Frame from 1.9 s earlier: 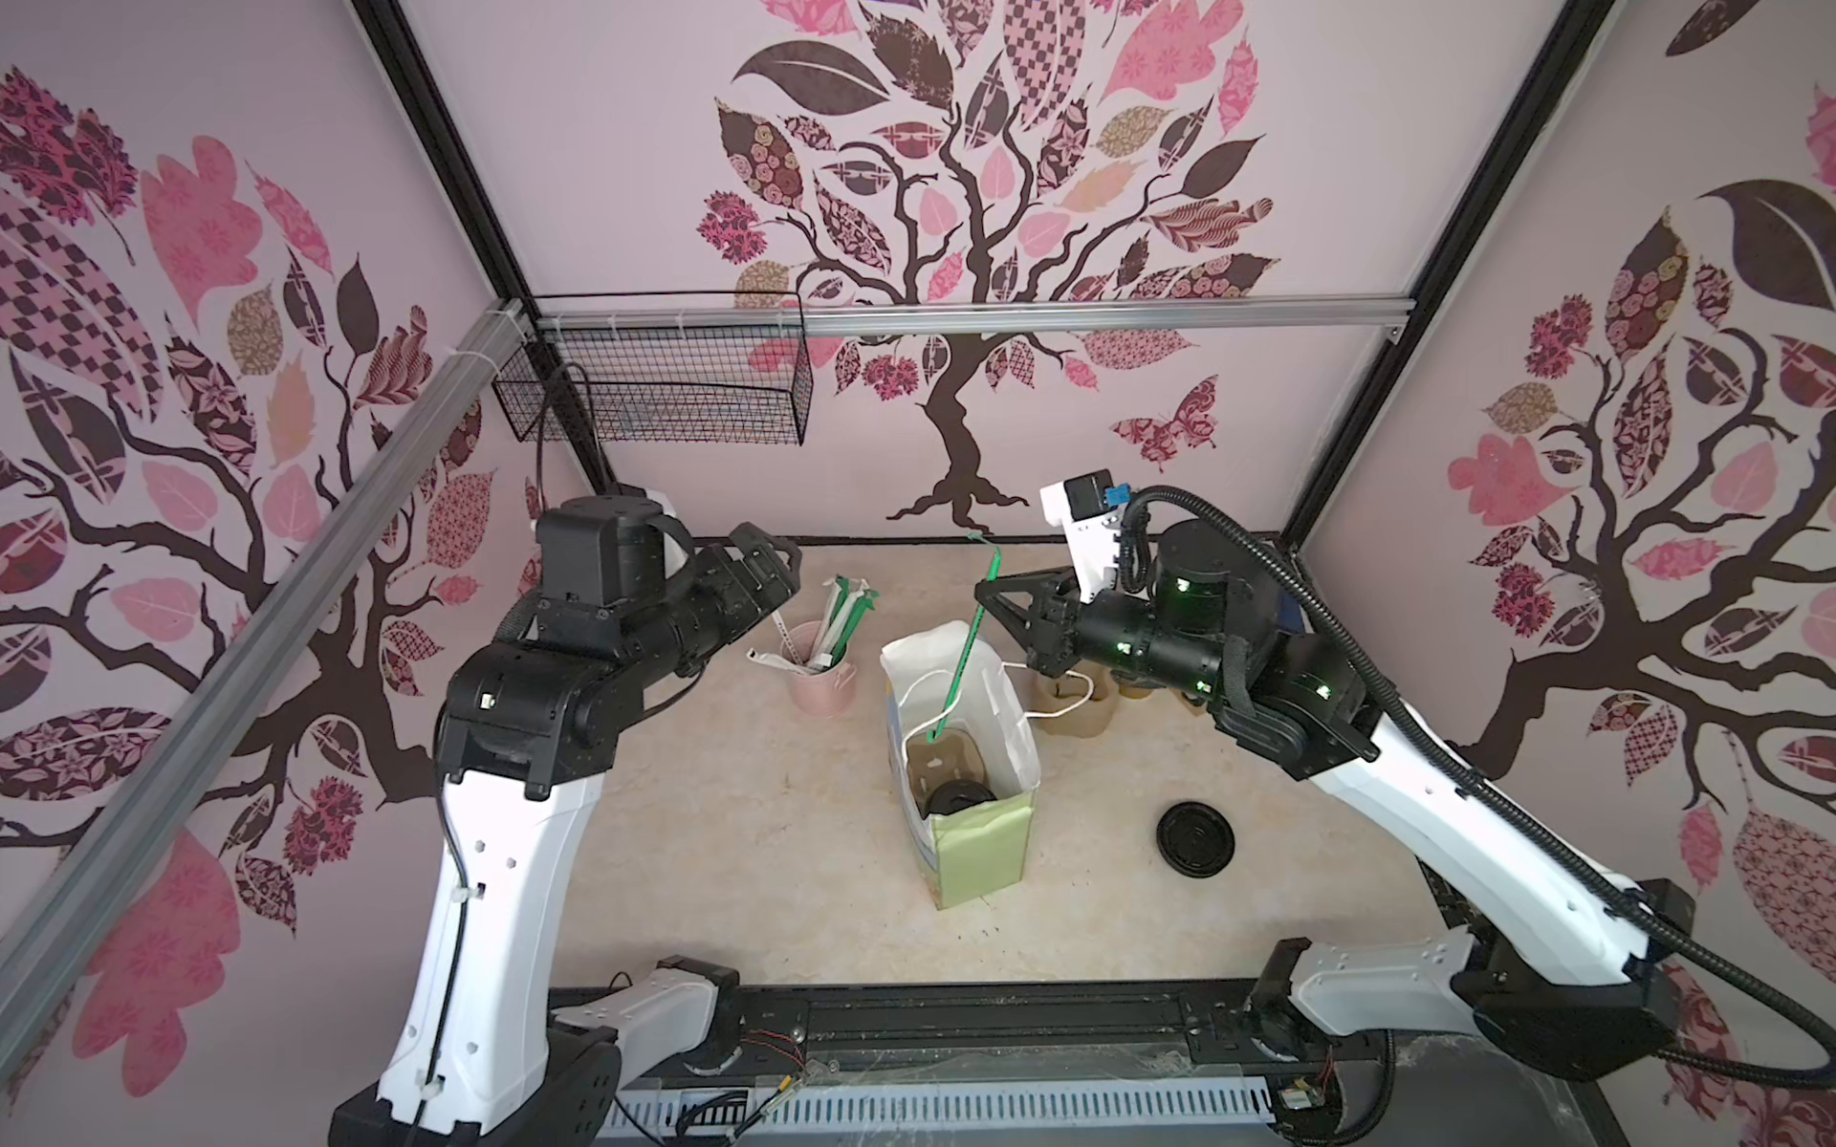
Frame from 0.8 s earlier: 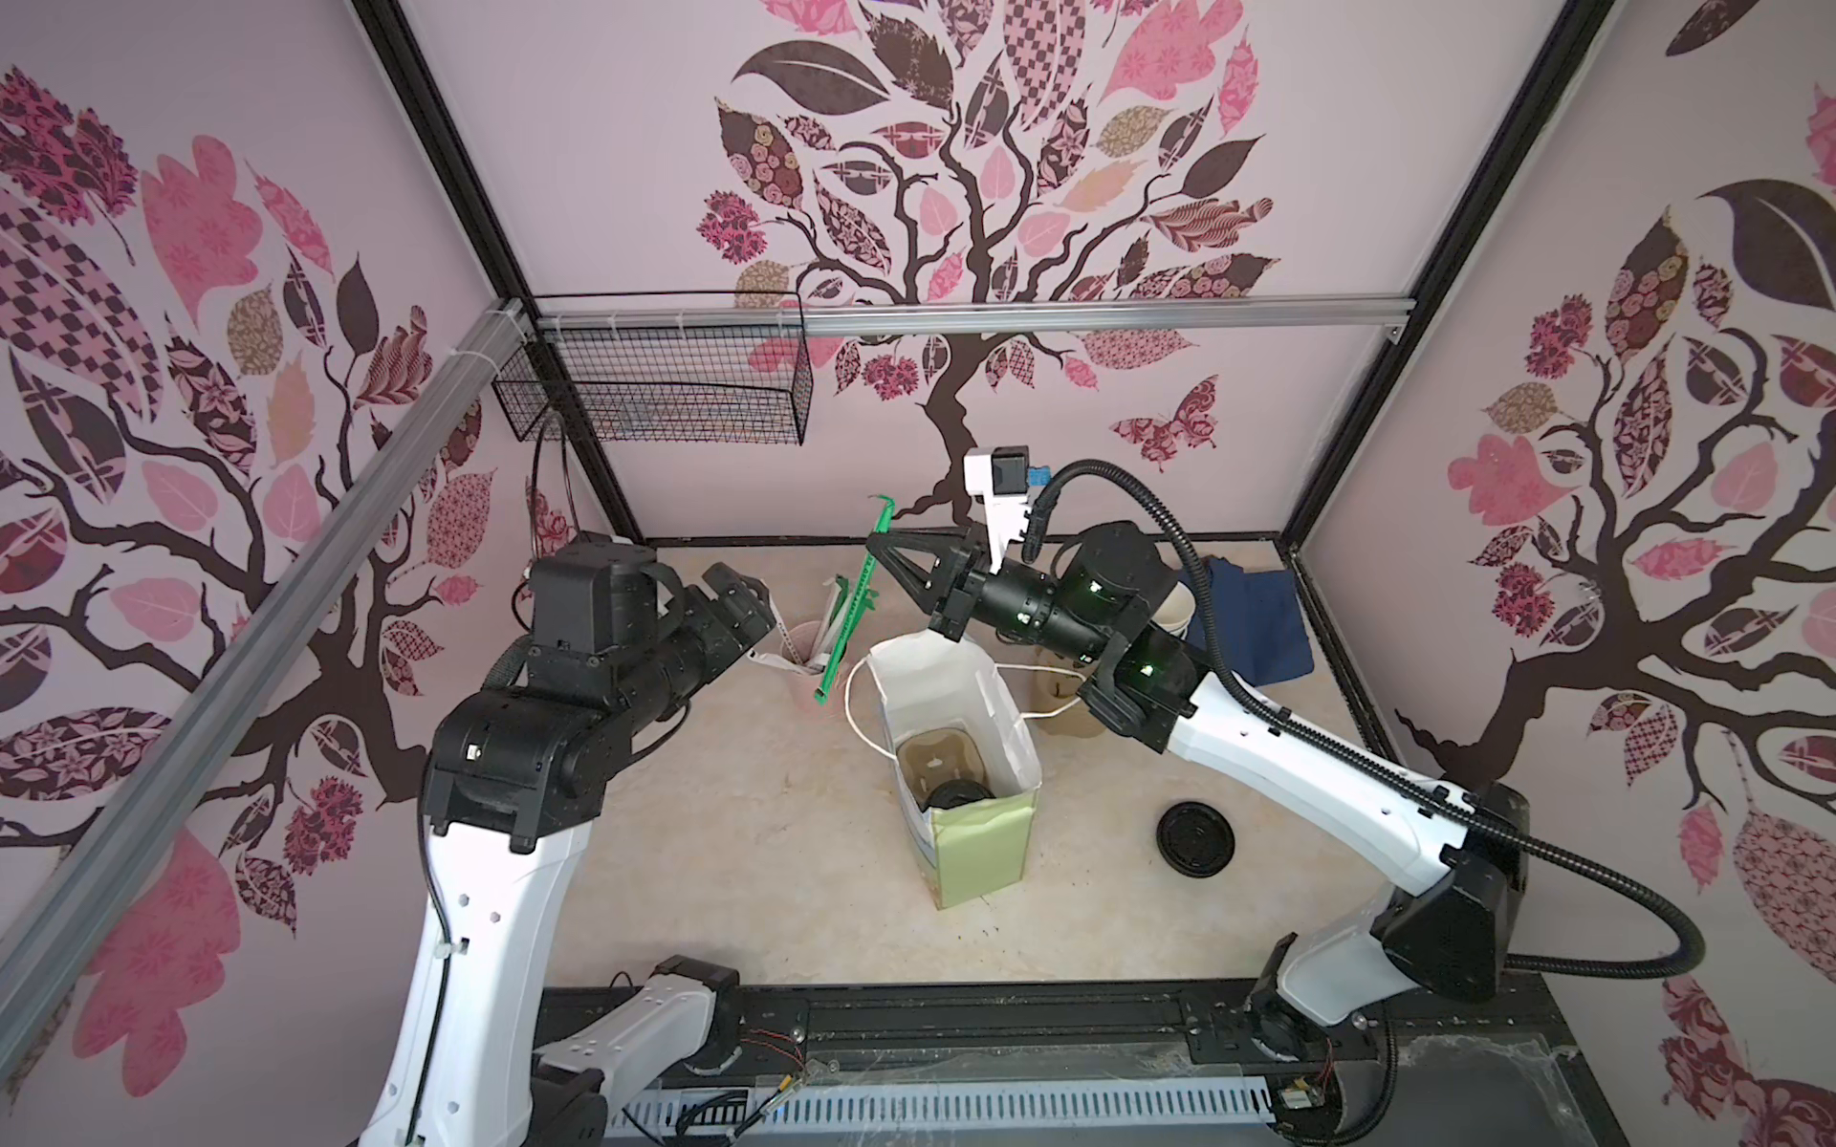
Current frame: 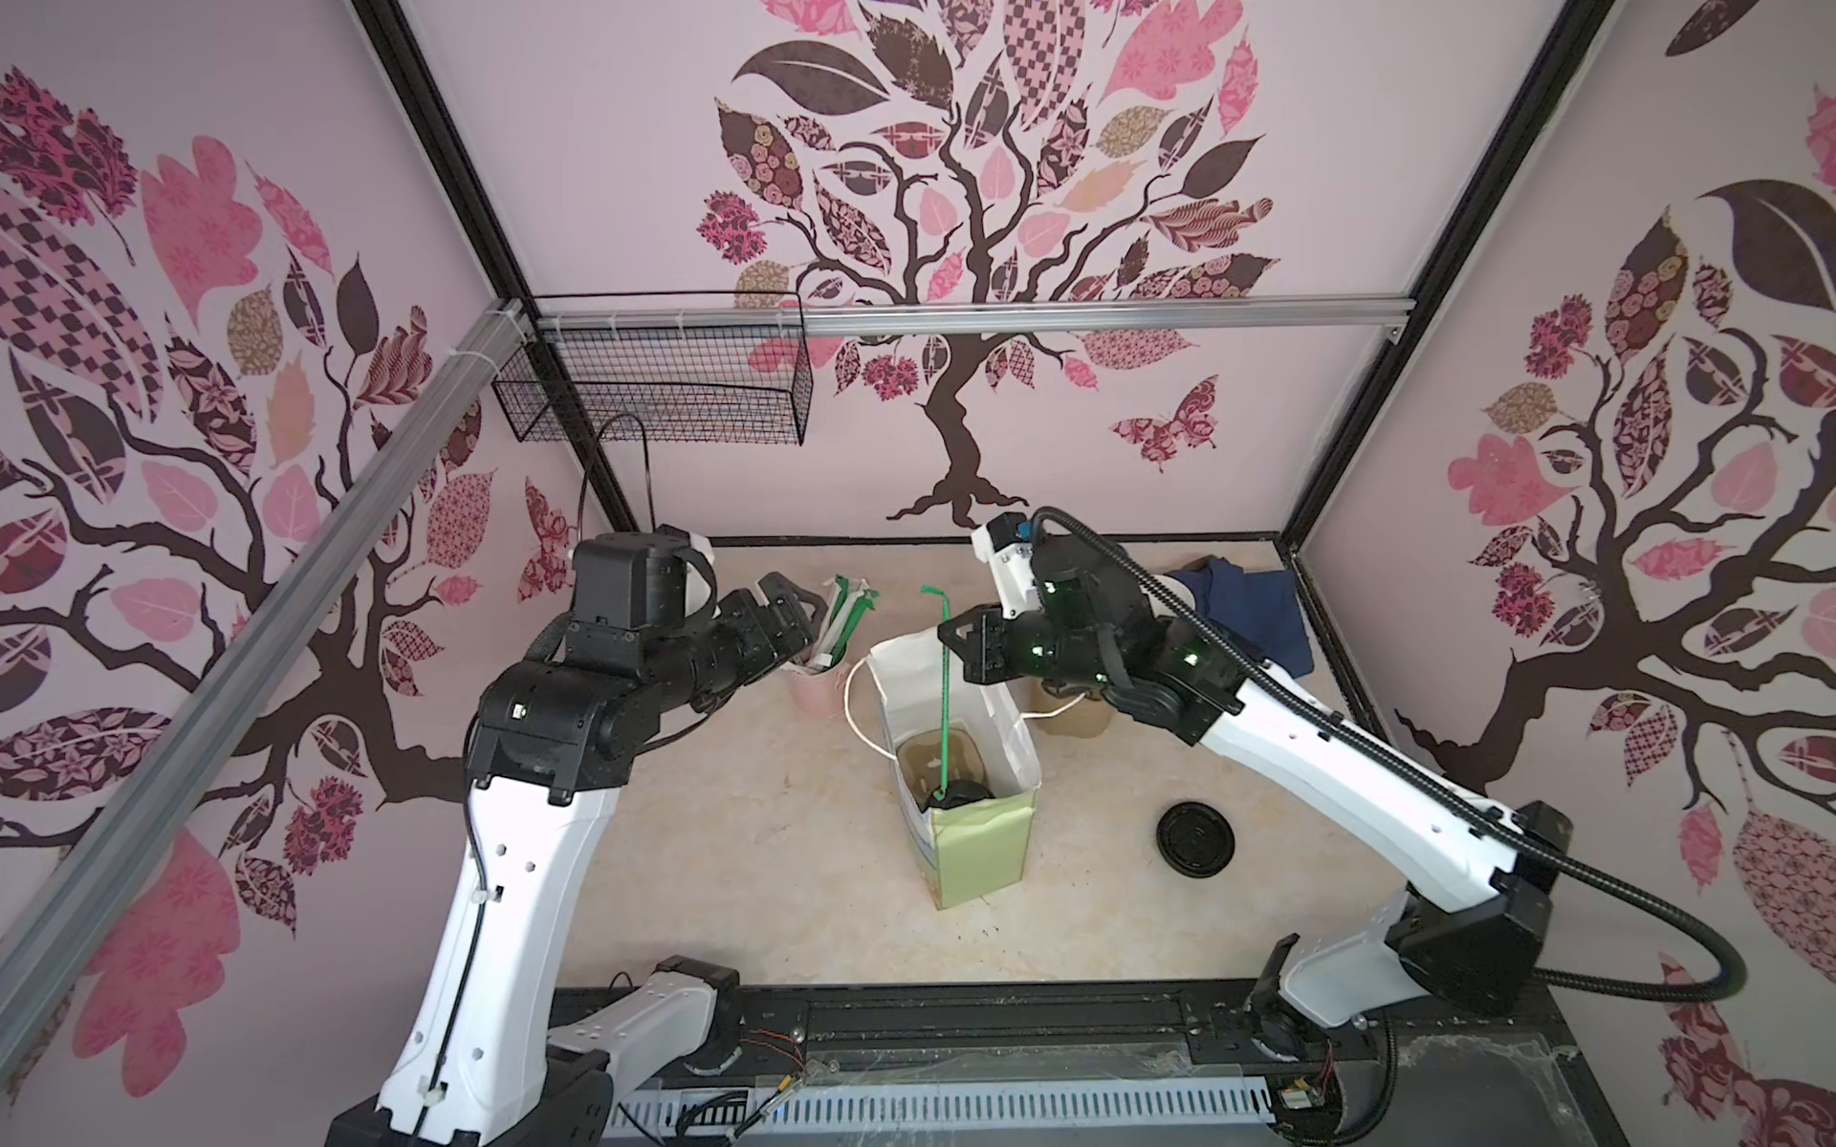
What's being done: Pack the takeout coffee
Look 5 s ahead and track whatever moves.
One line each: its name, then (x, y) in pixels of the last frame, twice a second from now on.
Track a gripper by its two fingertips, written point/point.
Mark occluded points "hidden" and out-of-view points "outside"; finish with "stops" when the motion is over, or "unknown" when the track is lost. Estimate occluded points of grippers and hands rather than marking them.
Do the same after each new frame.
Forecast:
green straw: (944, 694) (929, 752) (932, 783) (932, 783) (932, 783) (935, 777) (941, 763) (929, 743) (935, 725) (936, 716) (950, 735)
green and white paper bag: (955, 766) (955, 766) (955, 766) (955, 766) (958, 766) (961, 763) (955, 757) (964, 740) (958, 725) (956, 716) (959, 734)
black-lidded coffee cup in carrier: (953, 786) (953, 786) (953, 786) (953, 786) (953, 786) (953, 780) (953, 774) (947, 757) (953, 746) (951, 736) (963, 754)
robot's left gripper: (757, 652)/(822, 606) (782, 679)/(852, 642) (776, 688)/(848, 651) (805, 698)/(884, 666) (829, 712)/(893, 686) (851, 709)/(883, 695) (877, 702)/(879, 702) (893, 691)/(895, 691) (895, 693)/(896, 693) (895, 690)/(897, 690) (902, 676)/(904, 676)
robot's right gripper: (937, 633)/(939, 633) (892, 693)/(904, 691) (891, 638)/(928, 635) (970, 647)/(1018, 636) (975, 670)/(986, 667) (978, 668)/(980, 668) (982, 672)/(983, 672) (993, 665)/(995, 665) stops

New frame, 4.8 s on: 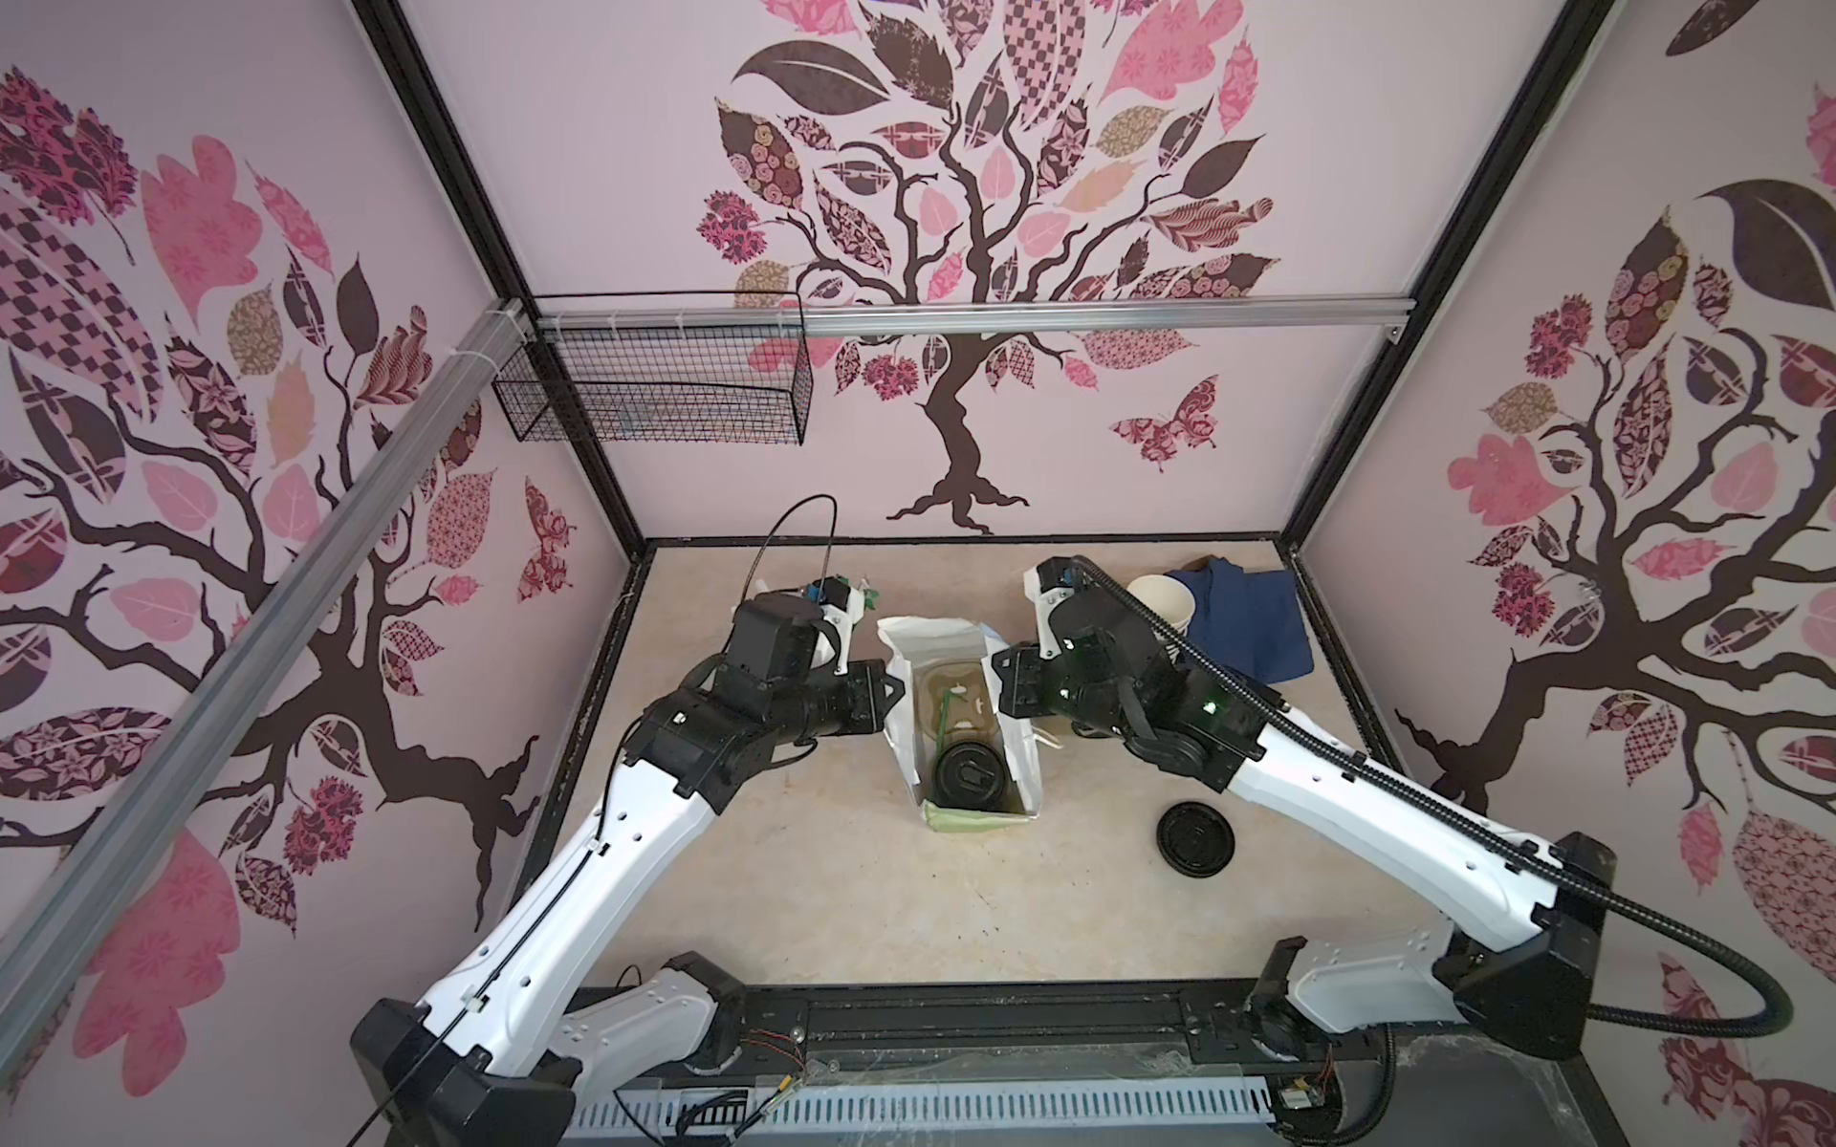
green straw: (953, 720) (947, 753) (941, 779) (925, 780) (910, 780) stops
green and white paper bag: (958, 723) (960, 748) (964, 768) (953, 763) (936, 765) stops
black-lidded coffee cup in carrier: (964, 743) (962, 766) (961, 787) (942, 786) stops
robot's left gripper: (901, 688)/(903, 688) (905, 682)/(907, 681) (901, 706)/(902, 705) (884, 710)/(915, 693) (841, 705)/(906, 670) (820, 702)/(885, 668) (789, 693)/(856, 661) (752, 686)/(822, 649) stops
robot's right gripper: (992, 661)/(993, 661) (989, 668)/(991, 668) (974, 687)/(991, 688) (994, 628)/(1047, 631) (1138, 578)/(1197, 592) (1238, 605)/(1288, 642) (1217, 604)/(1268, 632) (1221, 589)/(1266, 610) (1207, 601)/(1250, 622) (1205, 600)/(1247, 620) (1219, 611)/(1231, 617)

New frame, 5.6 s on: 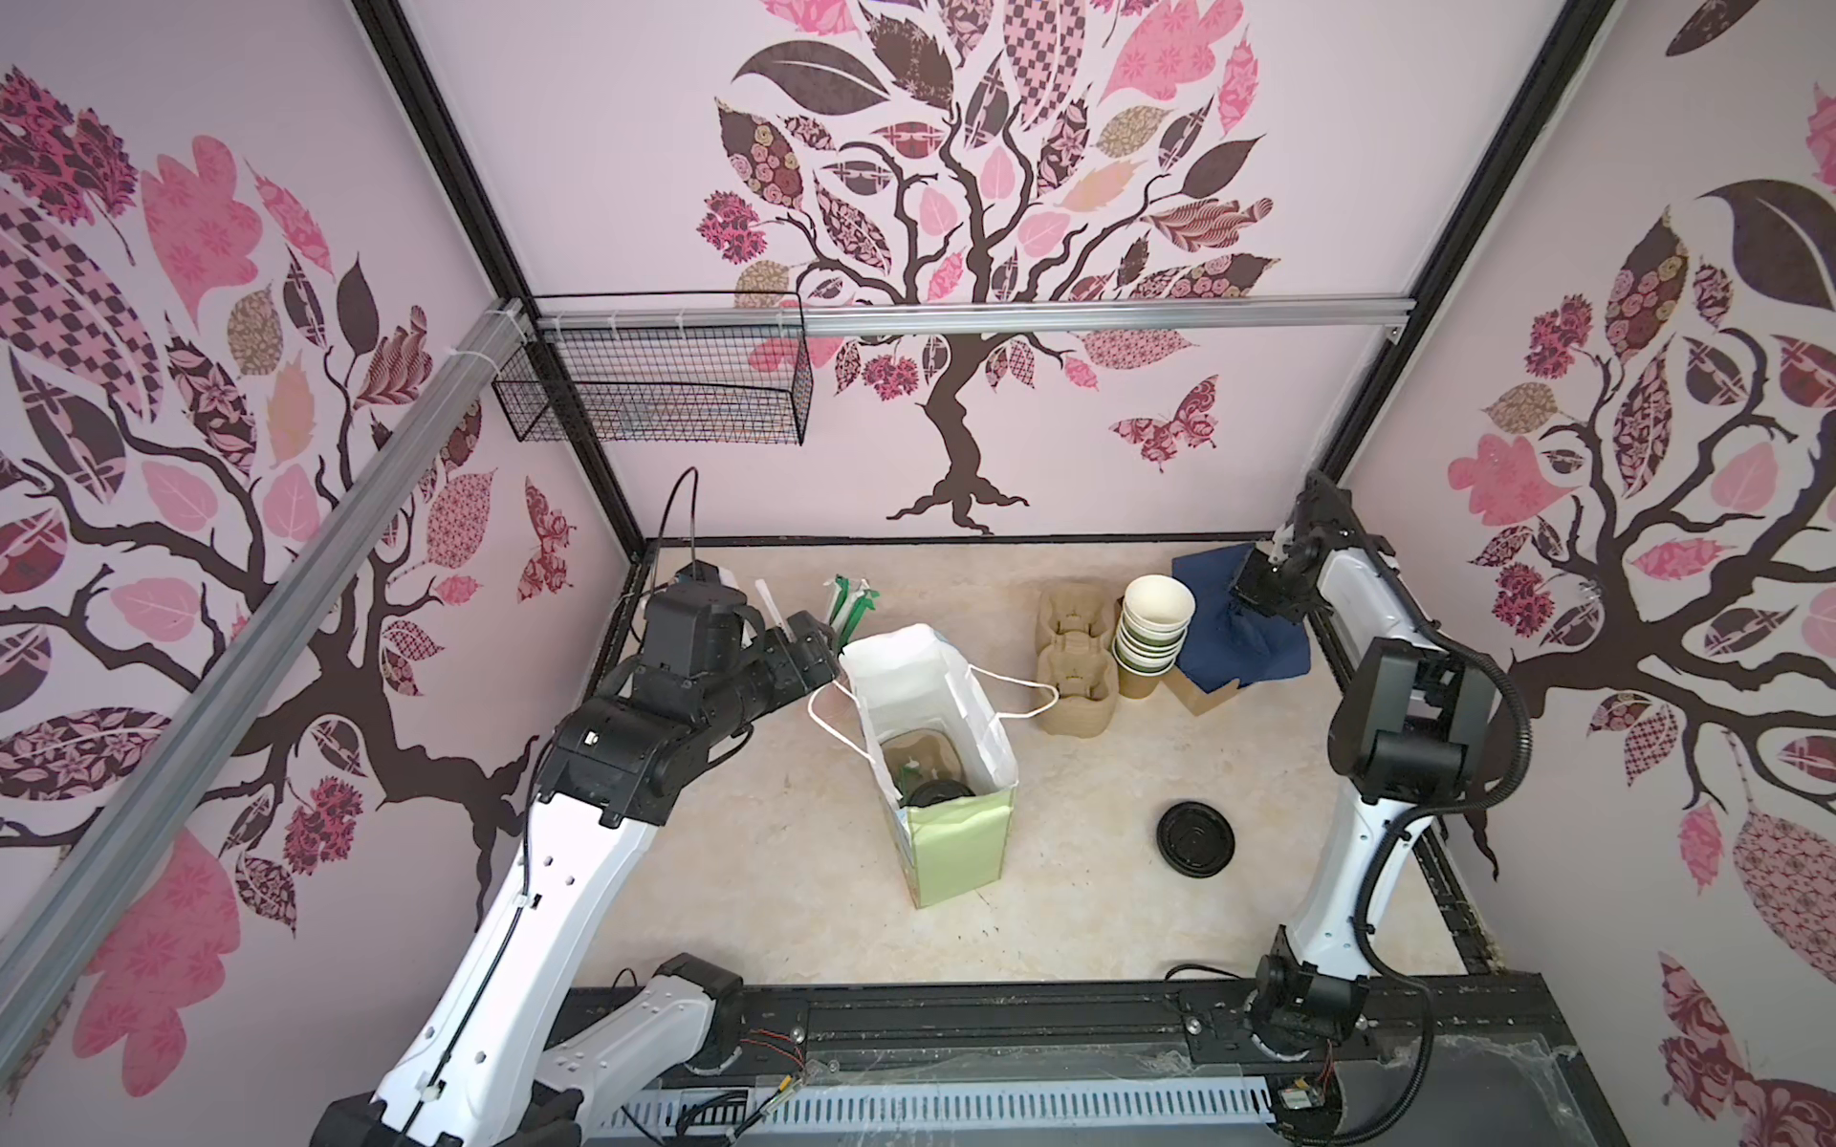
blue napkin: (1239, 617) (1241, 610) (1242, 604) (1247, 578) (1263, 488) (1200, 465) (1114, 476) (1074, 497) (1035, 527) (997, 576) (993, 598)
robot's left gripper: (762, 670)/(832, 634) (766, 668)/(837, 634) (766, 668)/(837, 636) (762, 629)/(837, 603) (871, 545)/(944, 535) (995, 521)/(1043, 504) (1037, 526)/(1071, 505) (1049, 517)/(1050, 516) (989, 521)/(991, 521) (972, 527)/(973, 528) (988, 552)/(990, 553)
robot's right gripper: (1240, 599)/(1240, 599) (1246, 630)/(1247, 630) (1272, 573)/(1272, 574) (1294, 552)/(1295, 552) (1306, 475)/(1306, 476) (1238, 446)/(1238, 446) (1141, 449)/(1141, 448) (1121, 448)/(1122, 447) (1183, 546)/(1253, 547) (1074, 575)/(1112, 500) (998, 625)/(1015, 561)

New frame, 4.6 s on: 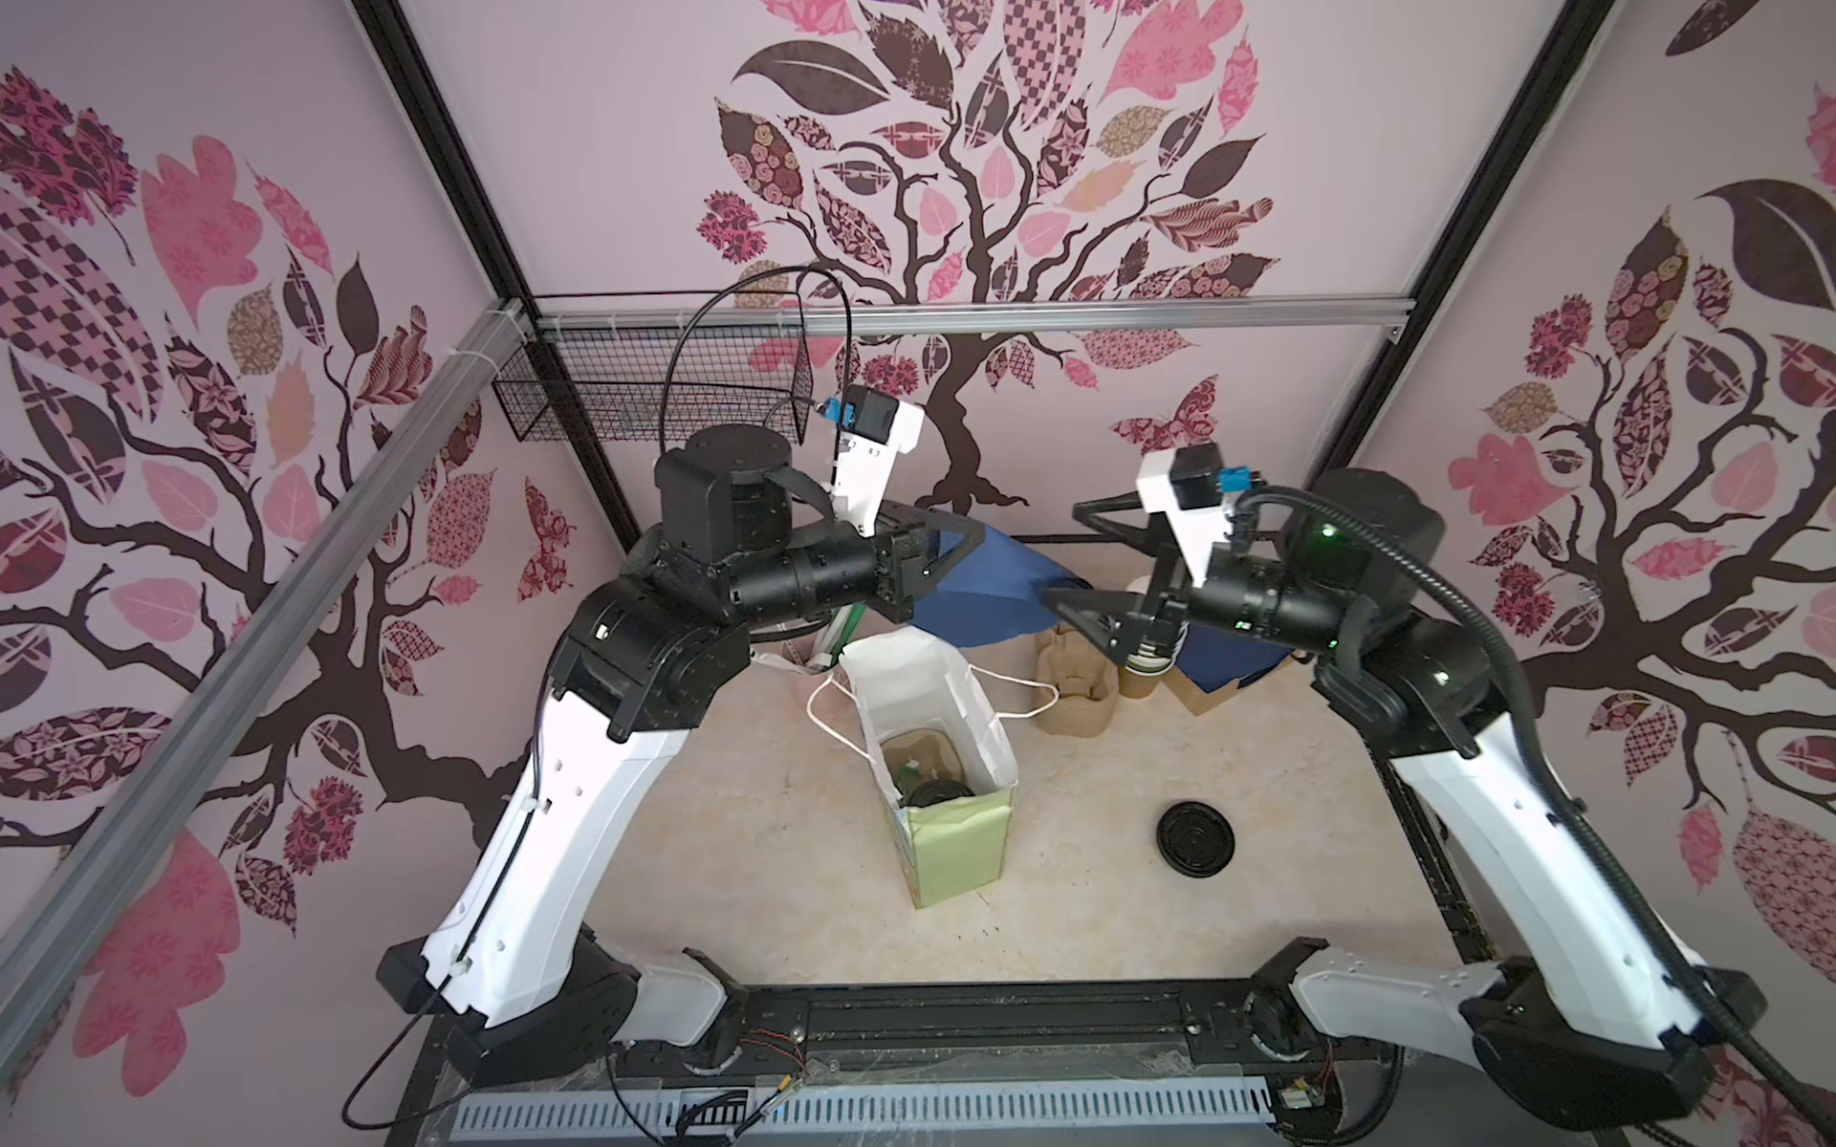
blue napkin: (993, 582) (993, 601) (993, 595) (986, 625) (978, 654) (972, 648) (978, 632) (978, 626) (976, 589) (984, 595) (968, 604)
robot's left gripper: (976, 531)/(978, 532) (989, 552)/(990, 553) (944, 546)/(990, 584) (743, 575)/(826, 598) (822, 461)/(902, 493) (935, 585)/(967, 637) (956, 590)/(977, 631) (968, 614)/(969, 616) (922, 556)/(924, 558) (955, 588)/(956, 591) (963, 609)/(964, 612)
robot's right gripper: (1039, 596)/(1070, 515) (997, 620)/(1010, 569) (1002, 578)/(1003, 577) (1026, 588)/(1026, 587) (1026, 649)/(1026, 647) (1012, 619)/(1012, 618) (988, 598)/(989, 596) (984, 606)/(990, 575) (1056, 711)/(1085, 602) (1009, 648)/(1038, 565) (968, 622)/(975, 600)

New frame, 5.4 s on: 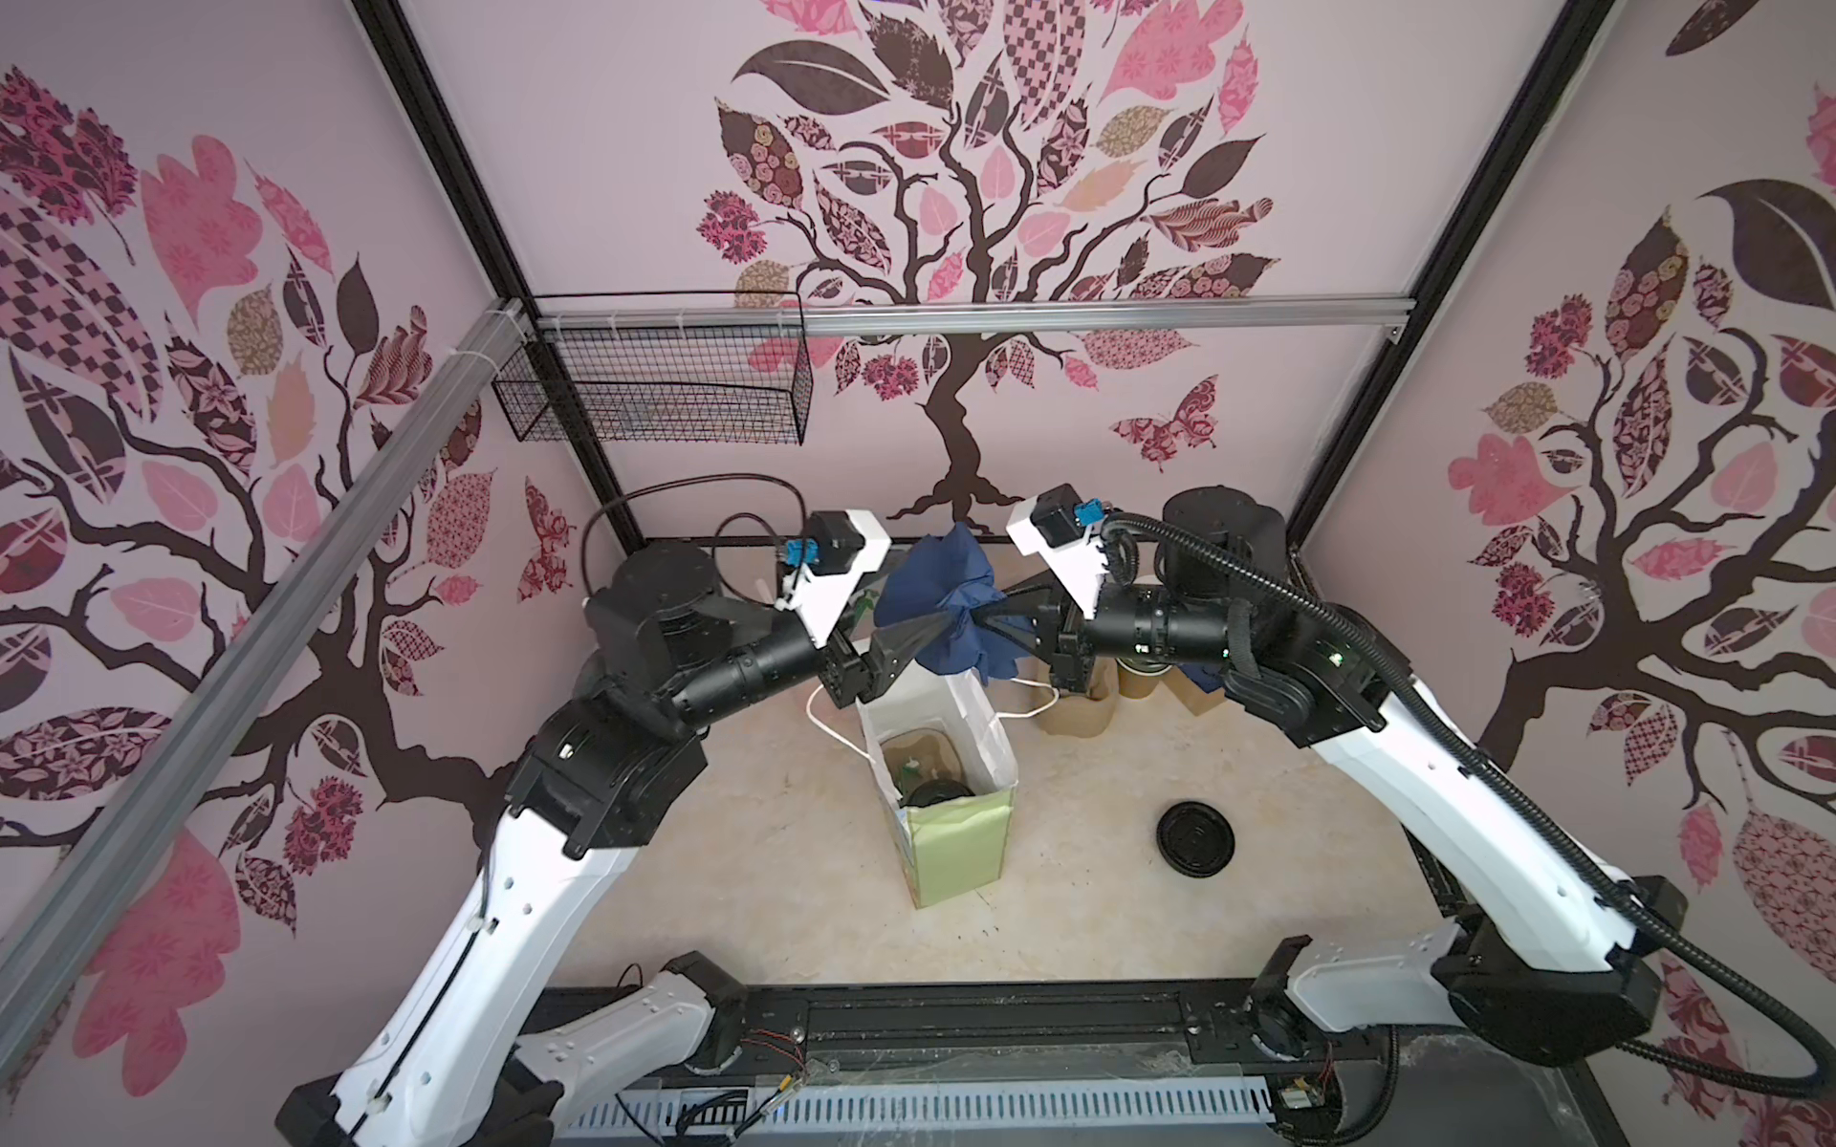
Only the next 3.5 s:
blue napkin: (947, 602) (925, 658) (929, 682) (929, 713) (927, 740) stops
robot's left gripper: (901, 556)/(944, 615) (741, 649)/(808, 634) (787, 711)/(834, 685) (809, 703)/(836, 689) (807, 710)/(826, 700) (808, 712)/(823, 704) (778, 712)/(826, 689) (598, 686)/(691, 643)
robot's right gripper: (969, 615)/(970, 613) (927, 655)/(929, 653) (915, 664)/(916, 664) (901, 683)/(903, 682) (897, 710)/(899, 709) (866, 707)/(912, 695) (877, 628)/(932, 618) (1239, 655)/(1298, 674)

